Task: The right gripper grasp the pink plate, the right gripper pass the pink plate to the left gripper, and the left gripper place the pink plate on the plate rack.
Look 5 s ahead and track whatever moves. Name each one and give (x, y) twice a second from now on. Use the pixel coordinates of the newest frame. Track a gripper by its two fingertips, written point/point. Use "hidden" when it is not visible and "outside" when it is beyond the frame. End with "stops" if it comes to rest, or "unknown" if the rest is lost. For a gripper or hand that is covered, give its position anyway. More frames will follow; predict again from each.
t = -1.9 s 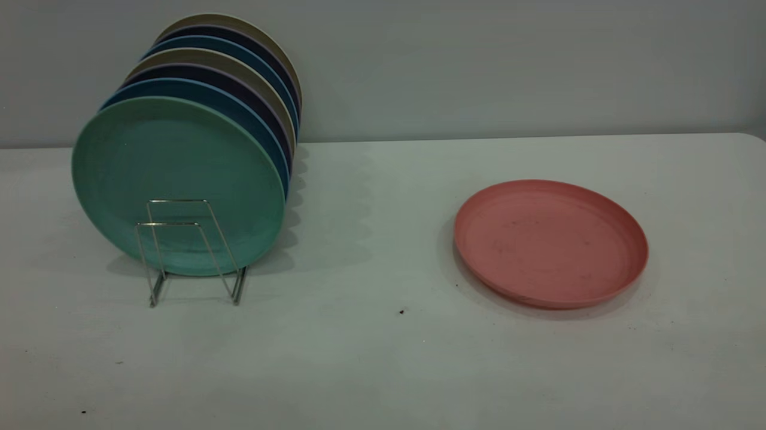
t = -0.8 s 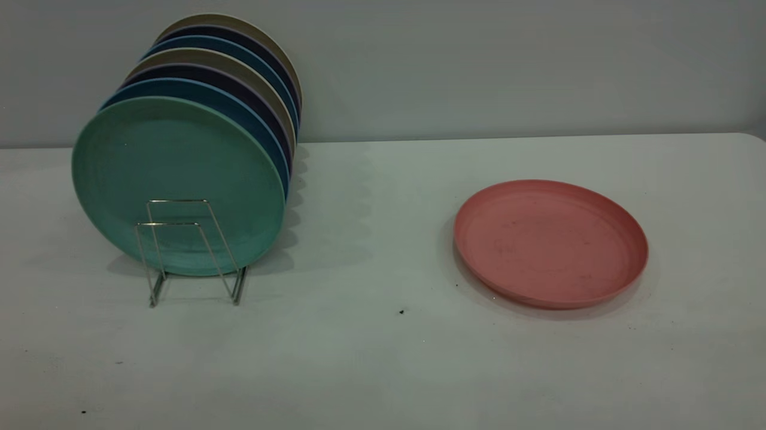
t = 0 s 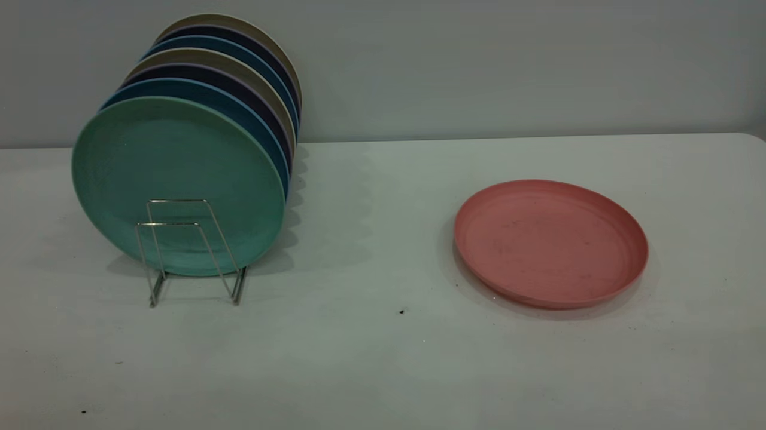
pink plate: (551, 244) (551, 244) (551, 244) (551, 244) (551, 244) (551, 242) (550, 245) (549, 247) (544, 247) (523, 235) (494, 218)
robot's left gripper: outside outside outside (14, 84)/(49, 56) (15, 79)/(49, 54) (21, 90)/(53, 64) (22, 91)/(53, 66) (22, 90)/(53, 67) (22, 90)/(53, 67) (25, 97)/(57, 69) (111, 171)/(143, 142)
robot's right gripper: outside outside outside (653, 149)/(690, 158) (643, 217)/(671, 228) (624, 227)/(649, 236) (620, 227)/(644, 237) (617, 230)/(639, 240) (614, 249)/(628, 256) (602, 253)/(603, 254) (573, 220)/(573, 220)

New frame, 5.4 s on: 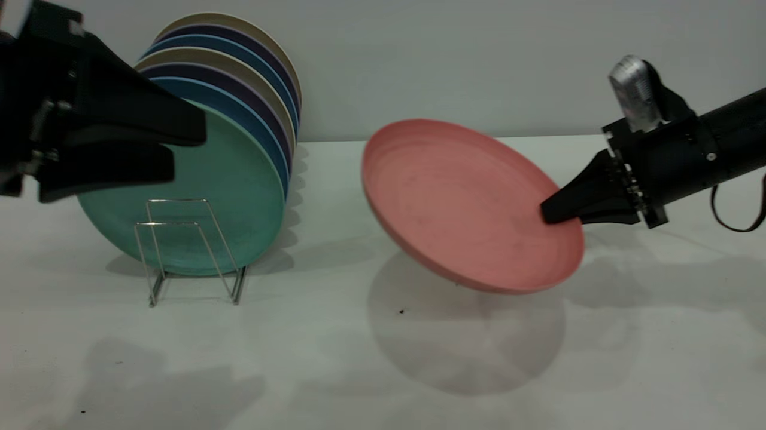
pink plate: (473, 205) (422, 225) (371, 223) (321, 215) (270, 228) (256, 230) (238, 228) (199, 189) (155, 127) (135, 115) (130, 131)
robot's left gripper: (172, 164)/(200, 129) (188, 180)/(215, 143) (182, 183)/(210, 149) (182, 182)/(208, 151) (185, 179)/(203, 157) (184, 177)/(193, 168) (171, 179)/(177, 176) (169, 111)/(173, 112) (153, 37)/(153, 44) (135, 0)/(135, 9) (139, 21)/(139, 30)
robot's right gripper: (548, 216)/(549, 217) (501, 229)/(501, 230) (447, 238)/(448, 239) (418, 213)/(418, 213) (374, 223)/(375, 223) (360, 215)/(365, 221) (409, 173)/(432, 211) (558, 192)/(572, 210) (617, 247)/(618, 247) stops

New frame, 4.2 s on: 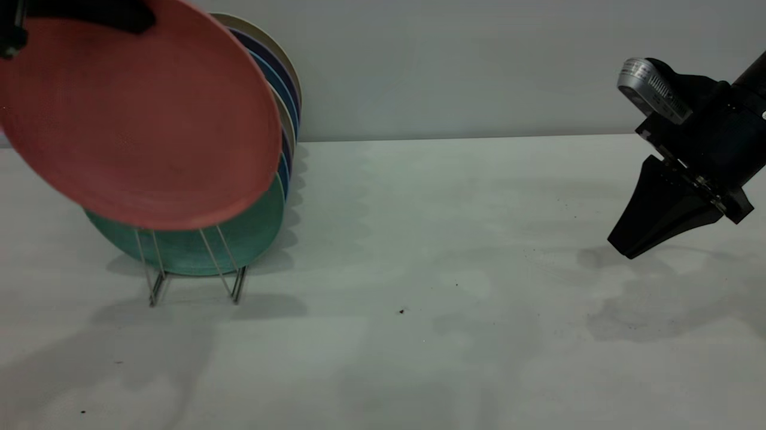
pink plate: (138, 105) (133, 121) (128, 137) (138, 159) (152, 183) (167, 207) stops
robot's left gripper: (150, 10)/(149, 19) outside (147, 45)/(147, 53) (159, 80)/(159, 88) (160, 70)/(158, 99) (170, 80)/(167, 119) (133, 59)/(161, 60) outside outside outside outside
robot's right gripper: (618, 247)/(618, 247) (618, 247)/(618, 247) (617, 246)/(618, 247) (617, 246)/(619, 247) (618, 246)/(620, 247) (619, 247)/(620, 248) (638, 254)/(640, 255) (721, 205)/(726, 204) (751, 126)/outside outside outside

